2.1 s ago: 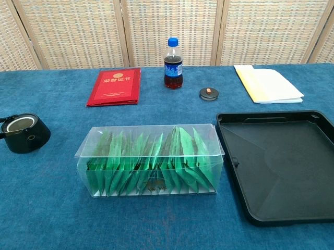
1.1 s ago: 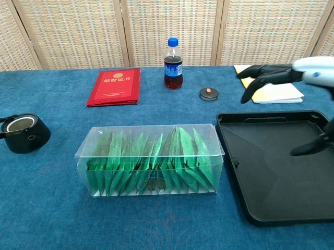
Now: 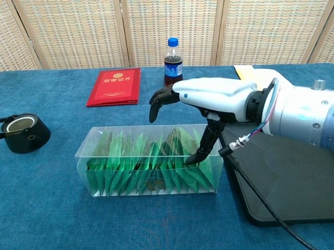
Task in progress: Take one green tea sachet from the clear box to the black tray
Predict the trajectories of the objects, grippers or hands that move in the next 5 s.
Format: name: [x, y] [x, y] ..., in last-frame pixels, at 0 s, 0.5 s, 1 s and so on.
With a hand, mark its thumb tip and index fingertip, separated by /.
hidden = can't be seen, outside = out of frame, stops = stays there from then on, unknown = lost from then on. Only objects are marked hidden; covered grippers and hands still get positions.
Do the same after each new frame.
clear plastic box with hinged lid: [150, 159] [144, 156] [138, 146] [137, 134] [137, 129] [138, 128] [144, 136] [144, 142] stops
green tea sachet: [160, 158] [155, 155] [150, 152] [149, 151] [150, 148] [151, 147] [155, 157] stops
right robot hand: [187, 162]/[152, 121] [178, 152]/[157, 126] [168, 114]/[152, 92] [161, 90]/[150, 71] [154, 90]/[146, 72] [146, 82]/[144, 85] [157, 83]/[153, 96] [163, 93]/[134, 54] [179, 135]/[150, 108] [172, 154]/[145, 130] [168, 157]/[143, 135]

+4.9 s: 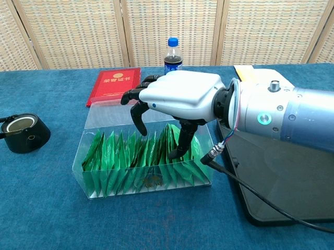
right robot hand: [170, 157]/[145, 134] [159, 157]/[136, 136] [150, 157]/[128, 137] [151, 158]/[131, 139] [154, 155]/[137, 139] [160, 153]/[141, 136] [164, 151]/[146, 135] [167, 148]/[150, 133] [176, 143]/[157, 128] [175, 142]/[160, 132] [169, 142]/[156, 136]

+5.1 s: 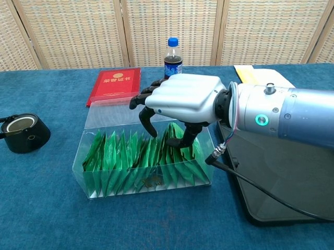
green tea sachet: [156, 157] [155, 157] [155, 157] [151, 156] [149, 155] [151, 154] [152, 153] [154, 150] [156, 140] [159, 127] [161, 108]
right robot hand: [168, 142]/[155, 136] [175, 151]/[157, 139] [166, 148]/[151, 136] [155, 149]/[140, 137] [151, 149]/[138, 139] [155, 147]/[148, 141] [157, 147]/[154, 143] [157, 144]/[156, 140] [158, 130]/[158, 126] [167, 107]/[167, 102] [173, 85]/[174, 80]

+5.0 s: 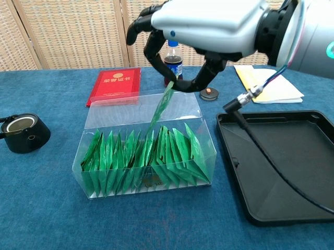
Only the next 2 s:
green tea sachet: [161, 108] [216, 88] [272, 99] [274, 138] [268, 163]
right robot hand: [173, 85]/[174, 80] [231, 67]/[233, 61] [292, 81]/[280, 65] [306, 98]/[273, 66] outside

